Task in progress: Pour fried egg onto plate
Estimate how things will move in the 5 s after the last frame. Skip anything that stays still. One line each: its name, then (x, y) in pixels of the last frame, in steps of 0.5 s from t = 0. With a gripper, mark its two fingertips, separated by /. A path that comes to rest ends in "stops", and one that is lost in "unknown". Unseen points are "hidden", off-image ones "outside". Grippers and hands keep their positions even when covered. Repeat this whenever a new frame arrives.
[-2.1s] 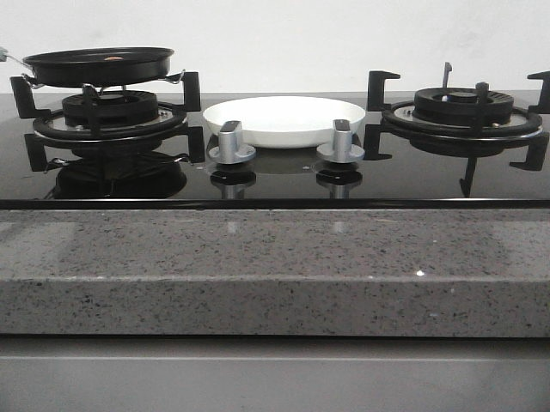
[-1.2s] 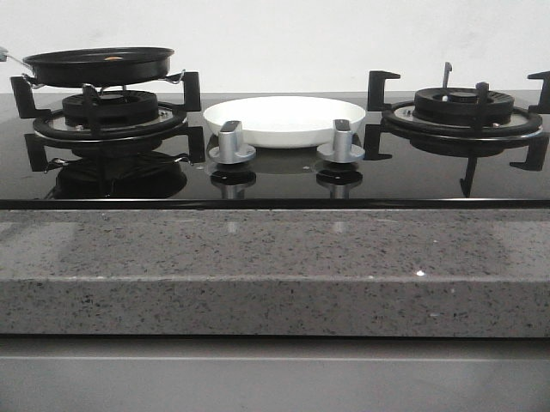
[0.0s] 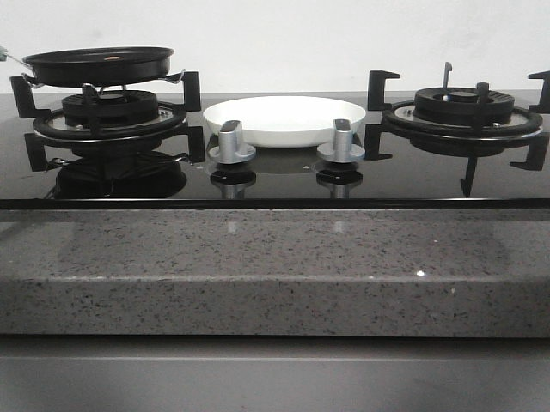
robot's right gripper: outside outside outside outside outside outside (380, 55)/(420, 60) (363, 88)/(390, 92) (355, 112)/(377, 115) (360, 112)/(365, 113) (356, 96)/(358, 96)

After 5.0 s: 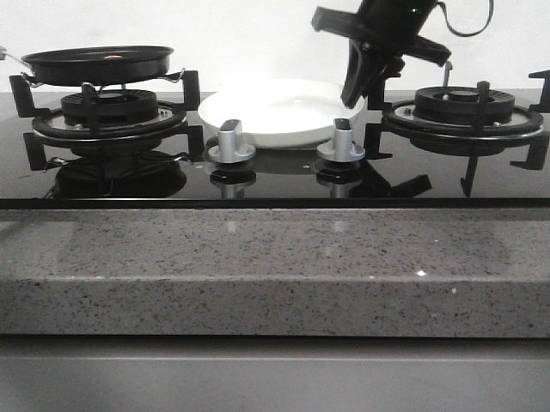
white plate: (281, 113) (282, 39) hidden (286, 113) stops
robot's right gripper: (356, 96)/(358, 96) outside outside (384, 86)/(386, 87) (382, 82)/(384, 82) stops

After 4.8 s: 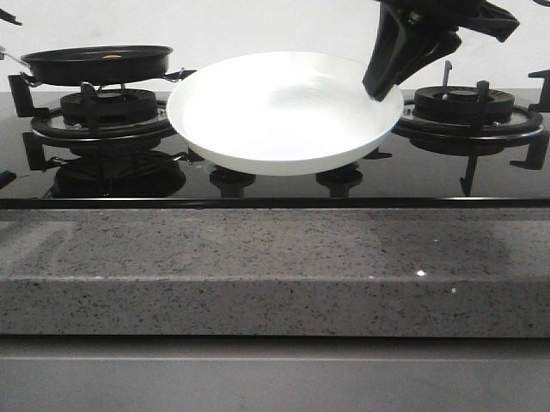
black frying pan: (98, 66) (98, 66) (99, 64) (102, 57) hidden (189, 1) (252, 5) (234, 10) (179, 19) (124, 27) (112, 52)
fried egg: (112, 61) (112, 61) hidden hidden hidden hidden (254, 4) (266, 96) stops

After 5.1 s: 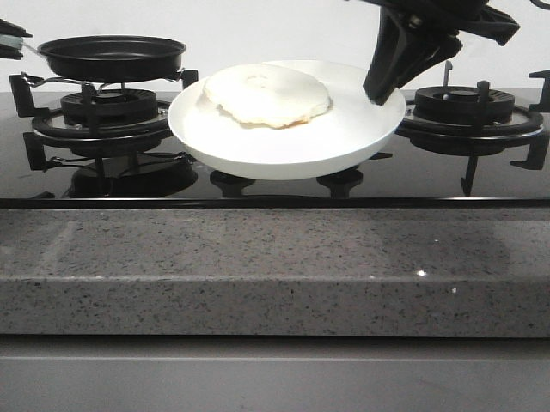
white plate: (286, 120) (286, 120) (286, 120) (286, 120) (286, 120) (286, 120) (285, 116) (274, 33) (283, 102) (283, 124) (283, 124)
fried egg: (266, 95) (266, 95) (266, 95) (266, 95) (266, 95) (266, 95) (265, 92) (265, 23) (279, 91) (277, 113) (277, 113)
robot's right gripper: (382, 85)/(385, 85) (382, 85)/(385, 85) (382, 85)/(385, 85) (382, 85)/(385, 85) (382, 85)/(385, 85) (382, 85)/(385, 85) (382, 82)/(384, 82) (371, 7)/(373, 8) (366, 96)/(368, 97) (356, 96)/(379, 105) outside

